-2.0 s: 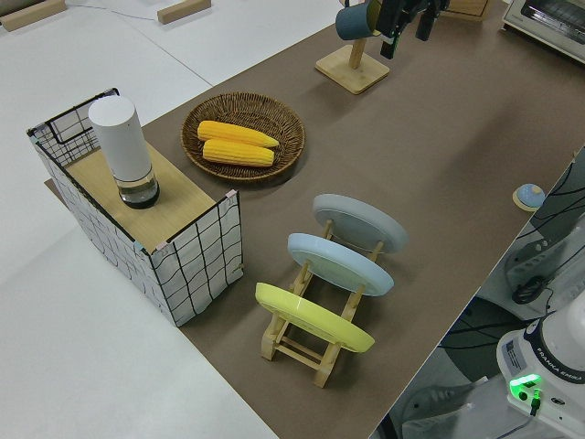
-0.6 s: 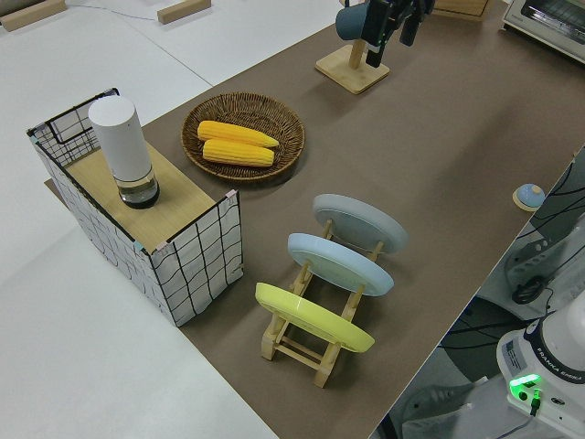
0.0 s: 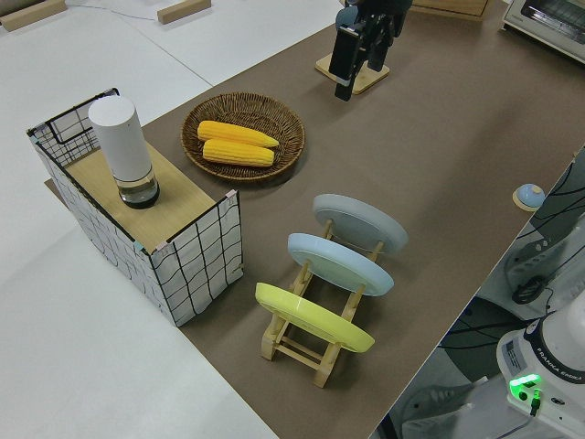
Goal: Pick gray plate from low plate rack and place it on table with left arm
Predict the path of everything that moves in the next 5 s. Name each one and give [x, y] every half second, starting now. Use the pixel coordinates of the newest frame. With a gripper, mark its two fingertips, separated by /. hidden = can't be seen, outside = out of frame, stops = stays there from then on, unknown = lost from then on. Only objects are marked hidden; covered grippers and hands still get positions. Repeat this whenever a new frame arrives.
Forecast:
gray plate: [360, 225] [360, 225] [360, 225] [360, 225] [360, 225] [361, 223] [361, 221] [362, 219] [367, 204] [373, 188] [383, 170]
robot's left gripper: [372, 71]/[343, 98] [372, 98]/[343, 124] [374, 129]/[346, 155] [372, 160]/[345, 184] [368, 182]/[342, 207] [368, 194]/[342, 220] [368, 199]/[343, 224] [357, 214]/[352, 219] [357, 213]/[354, 216] [365, 187]/[361, 190] [376, 159]/[372, 162]

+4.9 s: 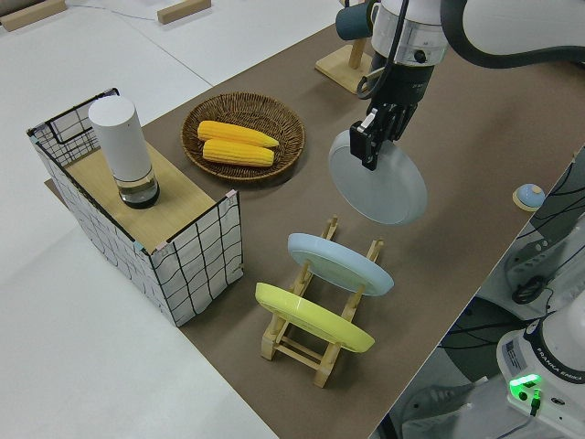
gray plate: [378, 177] [400, 154] [422, 131] [434, 122] [435, 127] [430, 140] [427, 152] [424, 165] [422, 174] [422, 177] [419, 185]
robot's left gripper: [371, 168]/[367, 171] [391, 143]/[387, 146] [414, 123]/[410, 127] [423, 121]/[420, 126] [423, 129]/[420, 134] [420, 146]/[417, 150] [418, 161]/[415, 166] [418, 169]/[415, 173] [414, 179]/[410, 183] [414, 178]/[410, 182] [418, 168]/[401, 189]

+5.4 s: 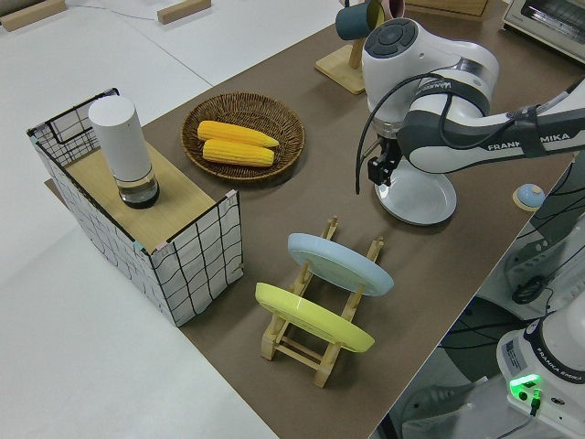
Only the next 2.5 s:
robot's left gripper: [415, 154]/[387, 183] [404, 122]/[376, 152] [406, 81]/[377, 110] [417, 43]/[385, 72] [419, 37]/[385, 58] [417, 43]/[383, 61]

